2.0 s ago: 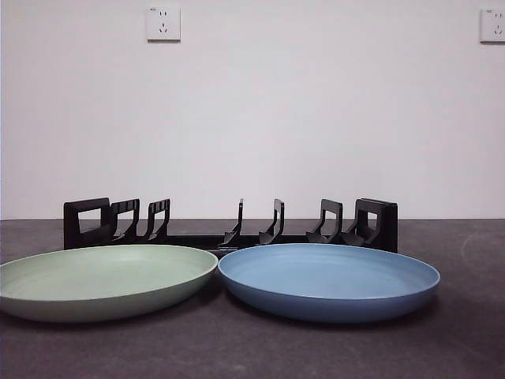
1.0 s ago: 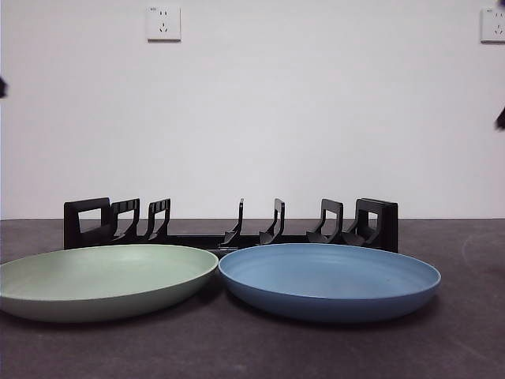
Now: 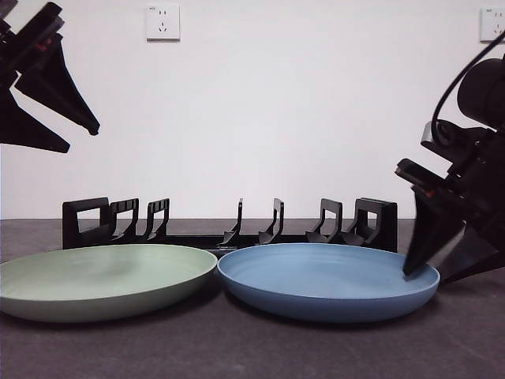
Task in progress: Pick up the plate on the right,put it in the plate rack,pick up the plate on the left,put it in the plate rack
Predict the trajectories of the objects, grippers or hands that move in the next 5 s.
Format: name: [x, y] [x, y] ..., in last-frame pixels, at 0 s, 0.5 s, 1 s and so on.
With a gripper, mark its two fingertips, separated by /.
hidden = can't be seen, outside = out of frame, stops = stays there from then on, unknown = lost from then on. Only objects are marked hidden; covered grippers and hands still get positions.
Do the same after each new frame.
blue plate: [329, 282] [339, 211] [323, 177] [319, 178] [310, 135] [182, 83] [155, 147] [145, 175] stops
left gripper: [96, 133]/[68, 150] [159, 101]/[138, 113] [257, 129]/[248, 139] [270, 202]/[259, 209] [332, 123]/[322, 134] [202, 44]/[199, 52] [171, 103]/[168, 109] [165, 126]/[159, 134] [162, 98]/[135, 119] outside outside
right gripper: [406, 273]/[439, 283] [419, 210]/[433, 217] [408, 168]/[426, 177] [406, 157]/[428, 171] [392, 59]/[420, 72] [402, 41]/[432, 53] [402, 40]/[432, 52] [391, 41]/[420, 55] [311, 76]/[337, 102] [219, 227]/[247, 247] [201, 274]/[216, 283]

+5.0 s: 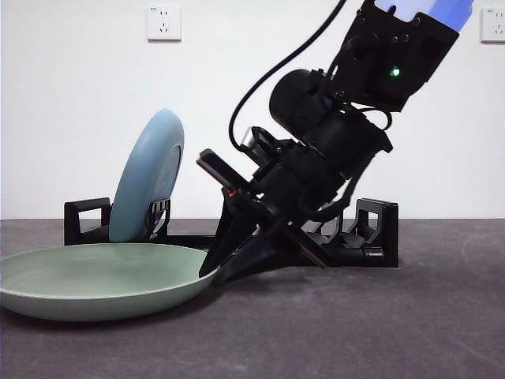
green plate: [105, 281] [150, 228] [231, 141] [238, 141] [292, 146] [290, 82] [276, 104] [270, 152] [266, 178] [271, 183] [272, 183]
left gripper: outside outside [231, 53]/[214, 66] [263, 148]/[250, 157] [322, 145]/[309, 155] [317, 29]/[312, 37] [291, 44]/[287, 49] [284, 94]/[280, 99] [287, 129]/[280, 135] [303, 128]/[274, 145] [273, 11]/[235, 23]
right gripper: [200, 276]/[215, 284] [263, 217]/[271, 221] [326, 143]/[337, 146] [333, 132]/[346, 137] [357, 81]/[384, 98] [417, 15]/[450, 29] [426, 6]/[460, 18] [426, 6]/[459, 19] [426, 8]/[459, 21] [429, 16]/[462, 28] [436, 39]/[464, 51]

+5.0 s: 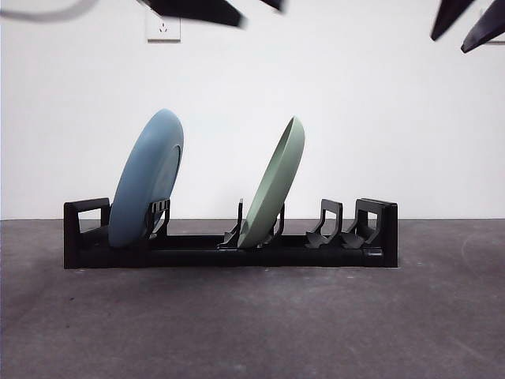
left gripper: [282, 10]/[243, 23] [46, 21]/[39, 30] outside outside outside outside outside outside outside outside outside
right gripper: [434, 39]/[463, 51] [472, 27]/[477, 32] outside outside outside outside outside outside outside outside outside

